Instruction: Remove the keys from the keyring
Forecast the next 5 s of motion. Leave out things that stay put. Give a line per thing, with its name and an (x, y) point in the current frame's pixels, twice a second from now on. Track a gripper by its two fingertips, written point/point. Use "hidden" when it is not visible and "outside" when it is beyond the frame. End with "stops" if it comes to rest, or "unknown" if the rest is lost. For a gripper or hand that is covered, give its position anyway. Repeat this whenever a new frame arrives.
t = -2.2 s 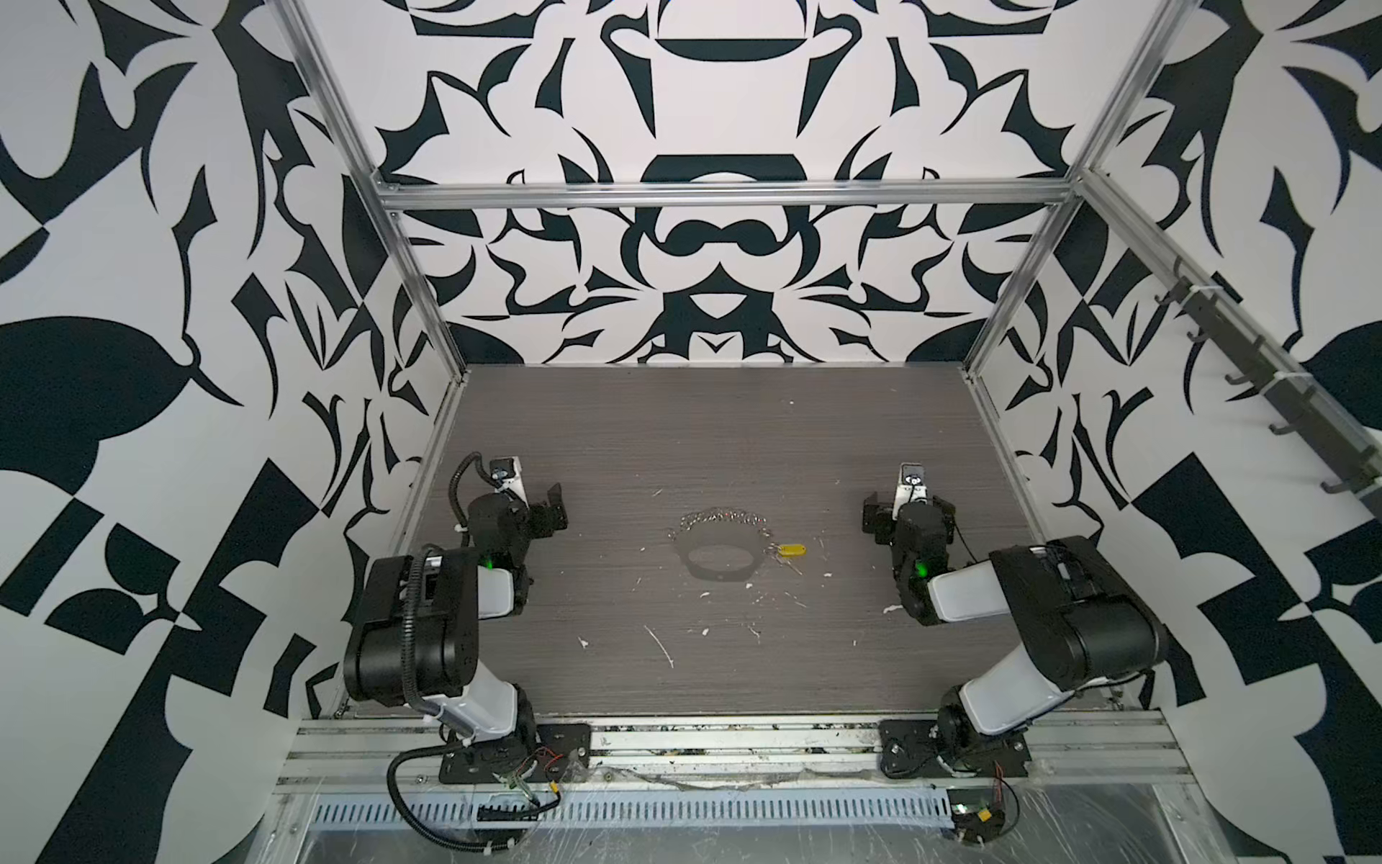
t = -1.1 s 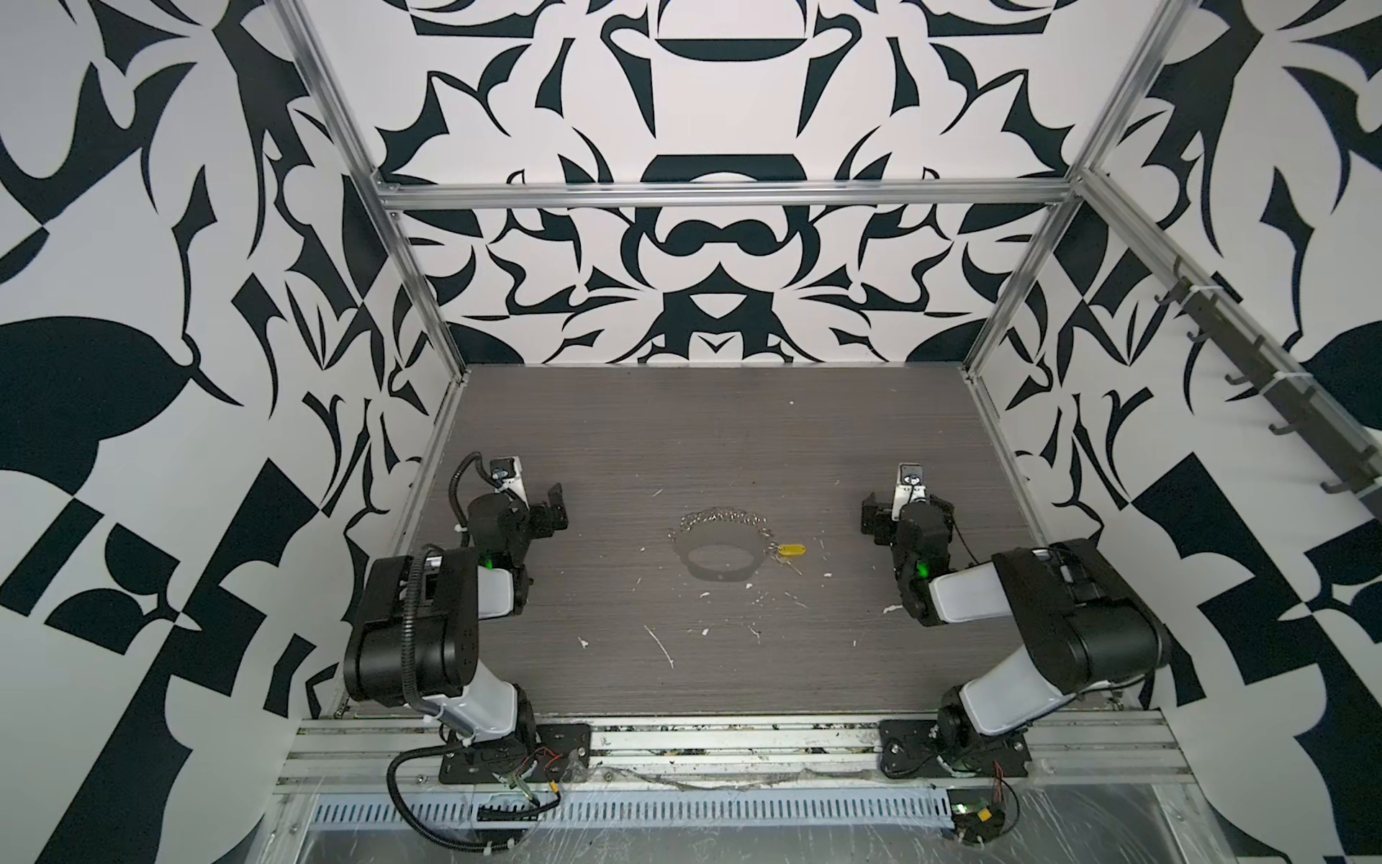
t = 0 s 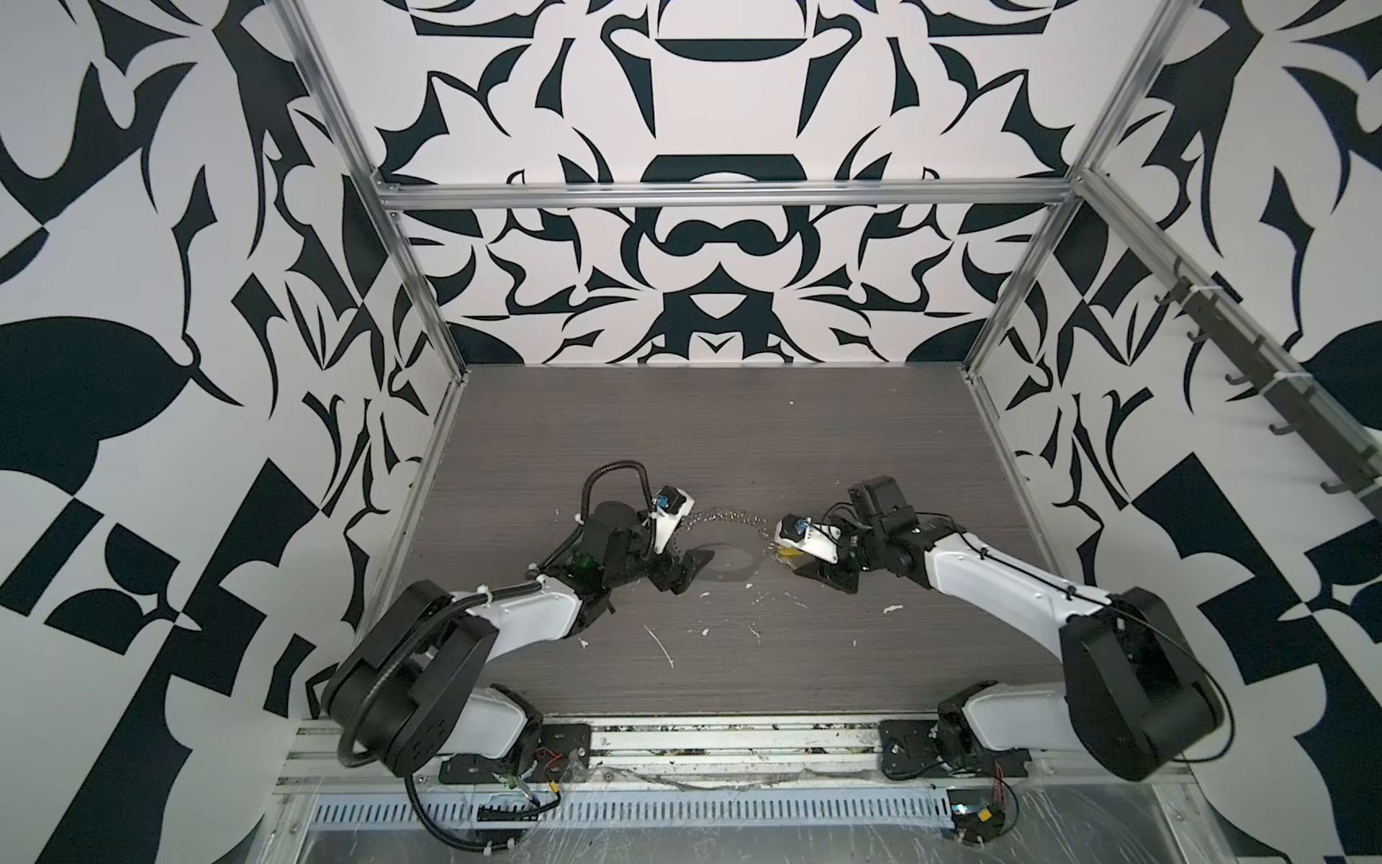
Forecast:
large metal keyring with small rings: (723, 542) (723, 542) (723, 542) (722, 542) (719, 542) (714, 545) (715, 558) (725, 573) (733, 591) (719, 575) (715, 575)
yellow-headed key: (788, 553) hidden hidden hidden hidden (778, 553) (750, 550) (739, 570) hidden (736, 559) hidden
robot's left gripper: (680, 522)/(711, 551) (685, 528)/(716, 555) (681, 533)/(712, 559) (679, 532)/(710, 558) (677, 531)/(708, 557) (687, 536)/(711, 564) (702, 530)/(710, 558) (719, 533)/(722, 554) stops
robot's right gripper: (796, 571)/(799, 550) (782, 563)/(782, 552) (778, 560)/(778, 550) (776, 557)/(776, 545) (772, 554)/(772, 548) (768, 547)/(768, 547) (756, 547)/(756, 547) (744, 555)/(744, 555) (733, 547)/(733, 547) (728, 542)/(728, 542) (728, 537)/(728, 537)

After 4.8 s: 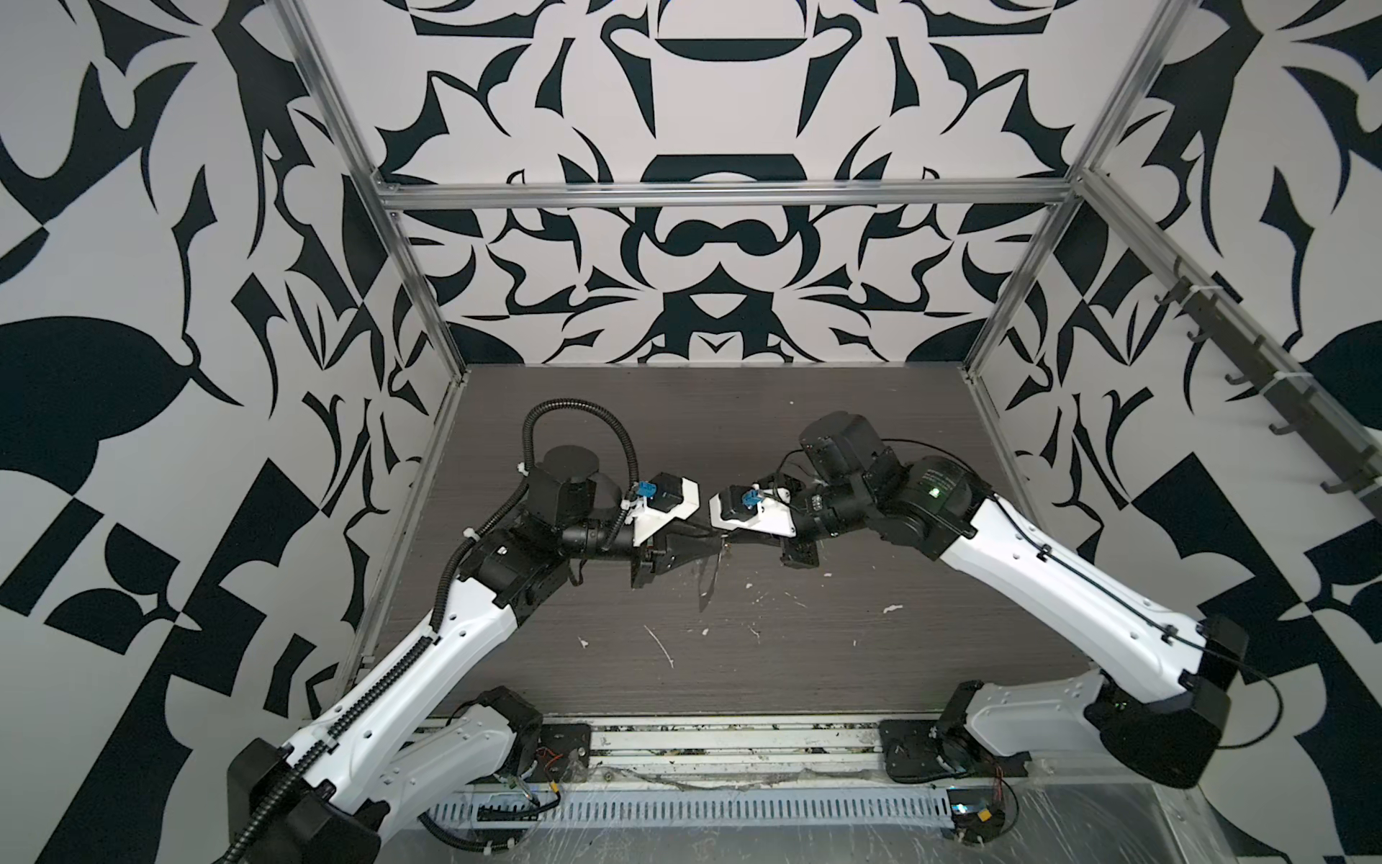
large metal keyring with small rings: (710, 570) (723, 585) (727, 589) (726, 568) (731, 551) (734, 550) (738, 540) (727, 551) (736, 534) stops
robot's left gripper: (718, 532)/(720, 547) (723, 526)/(724, 535) (722, 534)/(722, 534) (726, 527)/(726, 527) (730, 510)/(730, 510) (730, 499)/(730, 499) (731, 500)/(731, 500) (727, 490)/(728, 505) (715, 486)/(718, 514) (725, 477)/(727, 497) (732, 483)/(733, 498)
robot's right gripper: (728, 538)/(728, 538) (728, 537)/(728, 537) (727, 536)/(727, 536) (746, 540)/(746, 513) (750, 521)/(751, 501) (746, 515)/(746, 498) (739, 511)/(738, 502) (738, 503)/(738, 503) (747, 490)/(747, 490) (751, 495)/(751, 495) (748, 502)/(748, 502)

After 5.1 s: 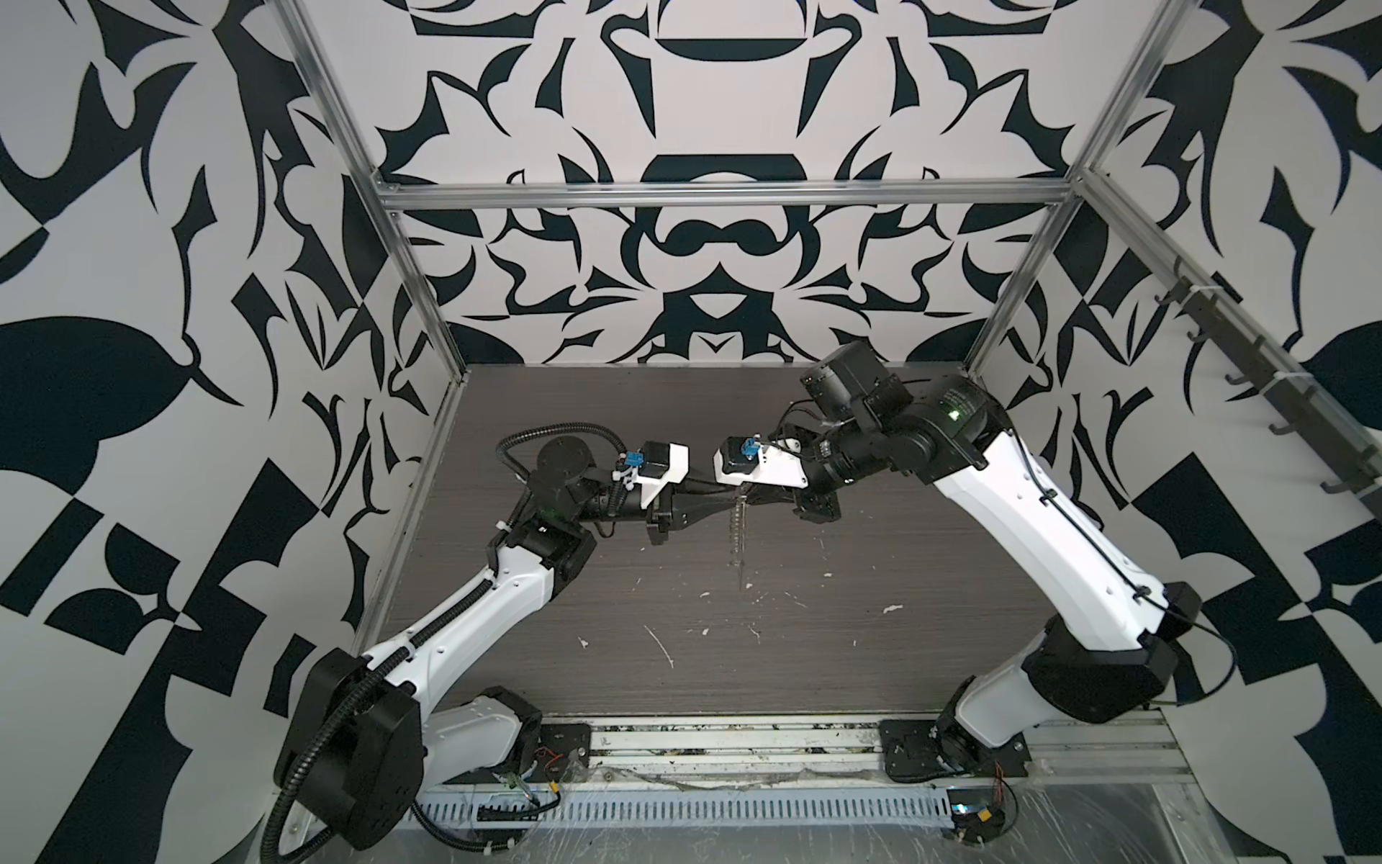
robot's right gripper: (747, 501)/(747, 501) (745, 502)/(745, 502) (748, 517)/(746, 492) (778, 509)/(782, 471) (753, 490)/(753, 472) (744, 482)/(744, 482) (753, 476)/(753, 476) (751, 489)/(751, 489) (744, 487)/(744, 487) stops

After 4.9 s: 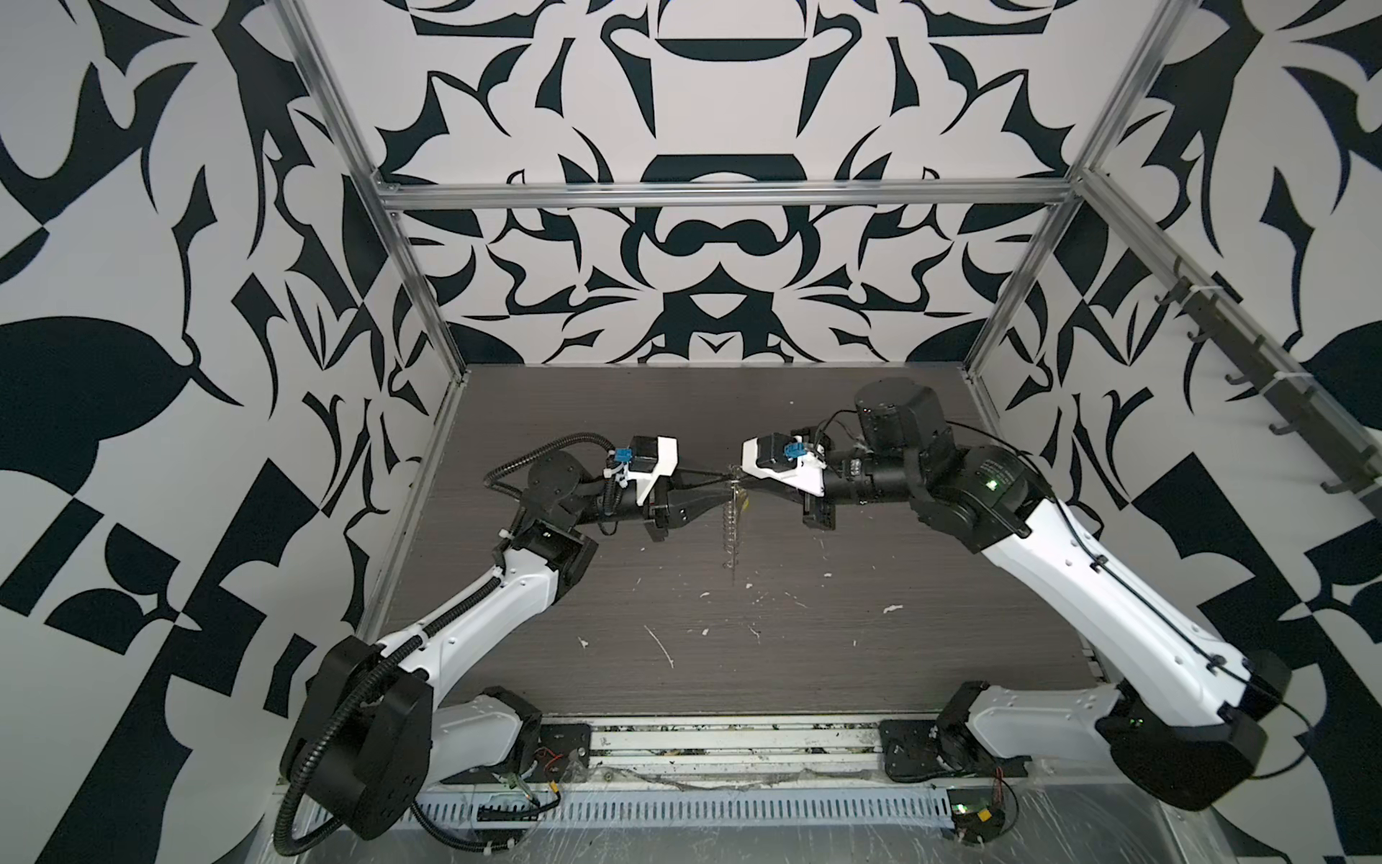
robot's right gripper: (741, 484)/(741, 484) (736, 477)/(736, 477) (736, 479)/(736, 479) (741, 478)/(741, 478) (741, 478)/(741, 478) (739, 478)/(739, 478) (739, 479)/(739, 477) (753, 505)/(757, 479) (734, 512)/(738, 487) (722, 508)/(723, 505) (739, 503)/(739, 501)

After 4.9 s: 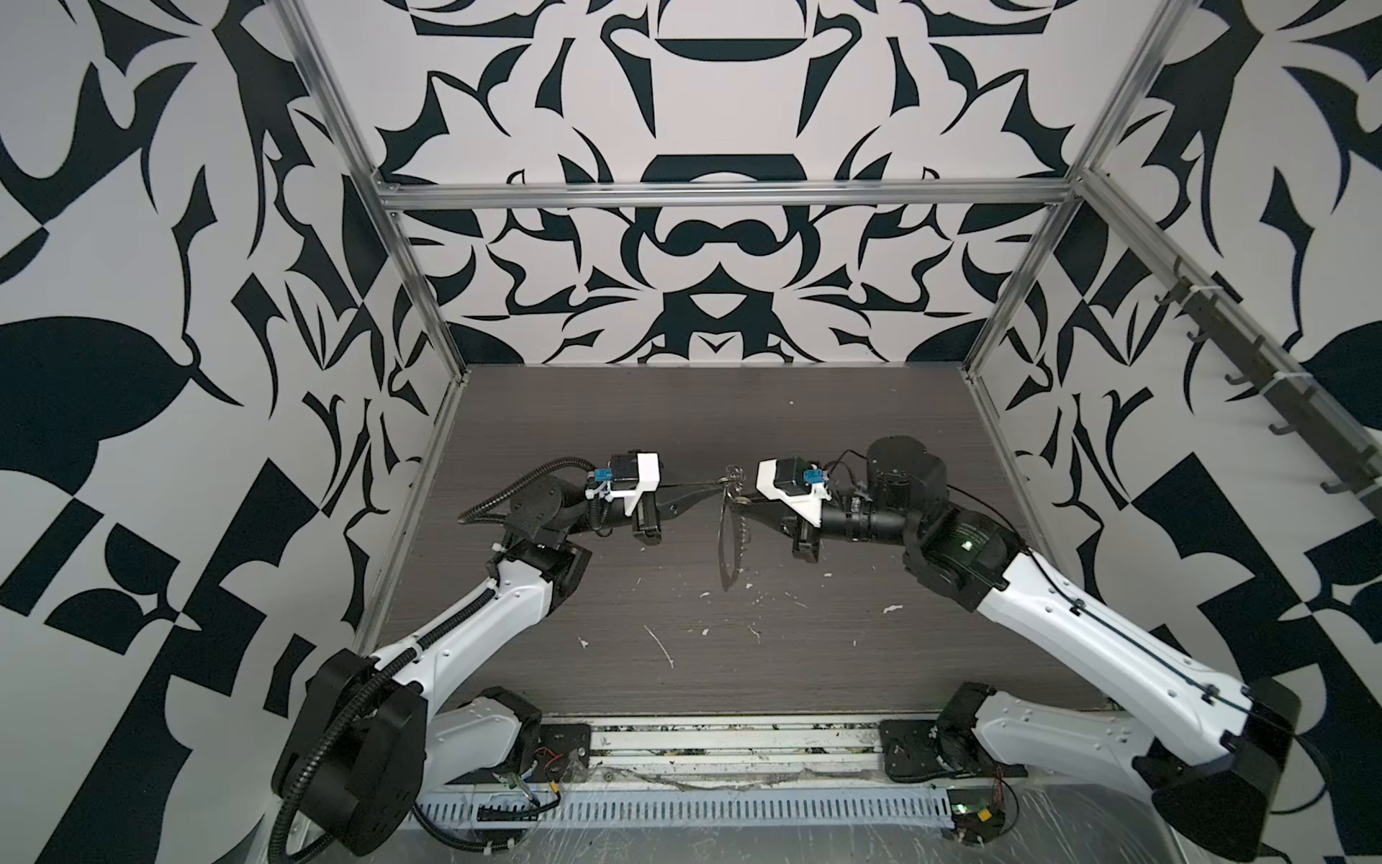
large metal keyring with small rings: (730, 531) (730, 521) (723, 526) (715, 535) (709, 530) (719, 521) (712, 532) (715, 520) (741, 486) (770, 449) (785, 418)
robot's left gripper: (721, 482)/(721, 482) (717, 480)/(717, 480) (714, 484)/(714, 484) (716, 484)/(716, 484) (715, 483)/(715, 483) (719, 485)/(719, 485) (719, 476)/(719, 476) (717, 474)/(717, 474) (739, 433)/(739, 433) (766, 395)/(766, 395) (789, 356)/(789, 356)
robot's right gripper: (734, 506)/(734, 504) (743, 501)/(743, 500) (745, 499)/(745, 498) (742, 501)/(743, 500) (734, 508)/(734, 507) (733, 505)/(733, 504) (727, 498)/(727, 497) (727, 493)/(727, 491) (739, 451)/(740, 450) (765, 416)/(766, 415) (786, 381)/(787, 380)

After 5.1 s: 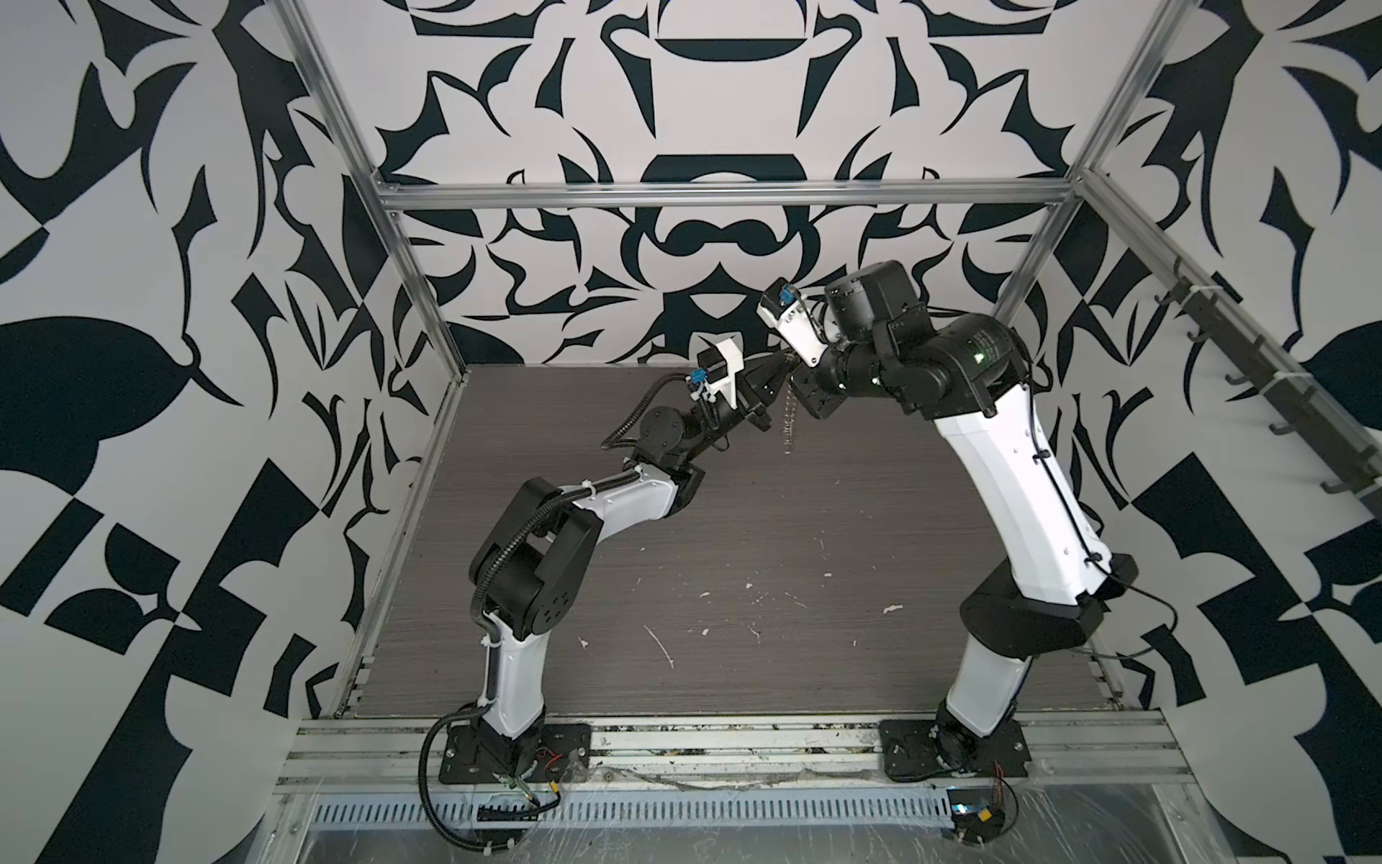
large metal keyring with small rings: (788, 410) (778, 402) (782, 402) (785, 397) (789, 397) (796, 395) (799, 404) (790, 426) (775, 443) stops
yellow-headed key: hidden hidden hidden (789, 371) (793, 364) (798, 360) (799, 378) (792, 395) (777, 415) stops
robot's left gripper: (792, 347)/(792, 347) (788, 343)/(788, 343) (787, 342)/(787, 342) (787, 341)/(787, 341) (788, 342)/(788, 342) (787, 341)/(787, 341) (790, 359)/(790, 359) (787, 373)/(787, 373) (774, 393)/(774, 393) stops
robot's right gripper: (787, 372)/(788, 371) (777, 368)/(779, 367) (778, 373)/(779, 373) (775, 370)/(776, 370) (748, 389)/(775, 392) (773, 398)/(805, 399) (845, 368)/(878, 353) (824, 416)/(836, 390) (806, 408)/(811, 385) (797, 406)/(799, 387) (787, 404)/(788, 394)

